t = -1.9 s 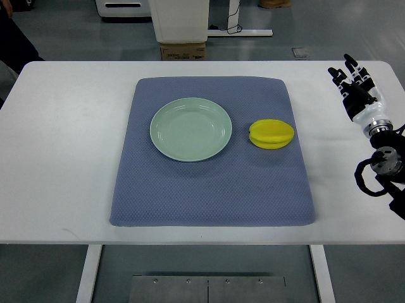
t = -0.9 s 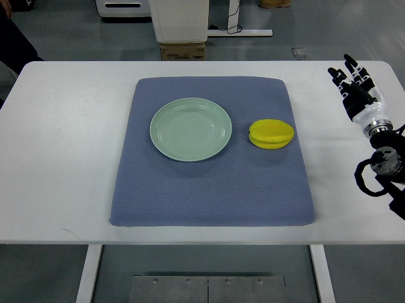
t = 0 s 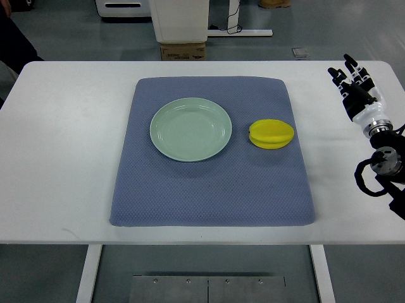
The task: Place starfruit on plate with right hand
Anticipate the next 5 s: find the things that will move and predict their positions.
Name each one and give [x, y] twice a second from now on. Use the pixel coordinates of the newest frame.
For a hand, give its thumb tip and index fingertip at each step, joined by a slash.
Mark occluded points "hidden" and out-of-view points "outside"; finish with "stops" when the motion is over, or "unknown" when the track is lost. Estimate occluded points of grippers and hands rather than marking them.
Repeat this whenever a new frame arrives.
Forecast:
black and white robot hand: [343, 83]/[346, 56] [343, 83]/[346, 56] [345, 85]/[345, 55] [349, 87]/[345, 55] [354, 89]/[350, 53] [358, 82]/[357, 44] [357, 77]/[358, 38] [360, 80]/[359, 40] [340, 91]/[333, 55] [304, 130]/[305, 92] [287, 149]/[286, 109]

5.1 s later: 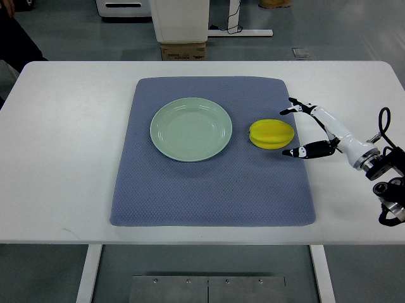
yellow starfruit: [271, 134] [271, 134] [271, 134] [272, 133] [274, 130] [276, 128] [281, 113] [249, 100] [239, 106] [229, 112] [221, 116]
black and white robot hand: [283, 153]/[281, 113] [269, 151]/[262, 112] [259, 150]/[250, 116] [257, 147]/[248, 118] [260, 143]/[251, 117] [263, 140]/[255, 116] [266, 123]/[262, 99] [235, 111]/[229, 86] [226, 117]/[219, 93] [216, 123]/[210, 99] [208, 126]/[202, 104]

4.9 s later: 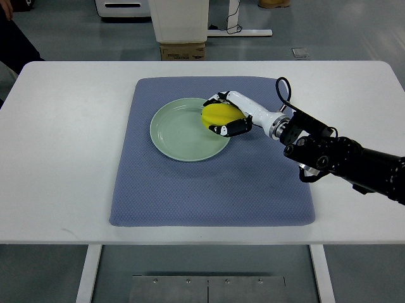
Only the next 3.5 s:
yellow starfruit: [223, 117] [213, 115] [208, 128] [205, 128] stops
black and white robot hand: [210, 128]/[204, 105] [201, 125]/[195, 101] [207, 128]/[202, 98] [239, 93]/[245, 63] [271, 60]/[288, 28] [325, 57]/[346, 31] [342, 66]/[360, 53] [339, 76]/[352, 70]

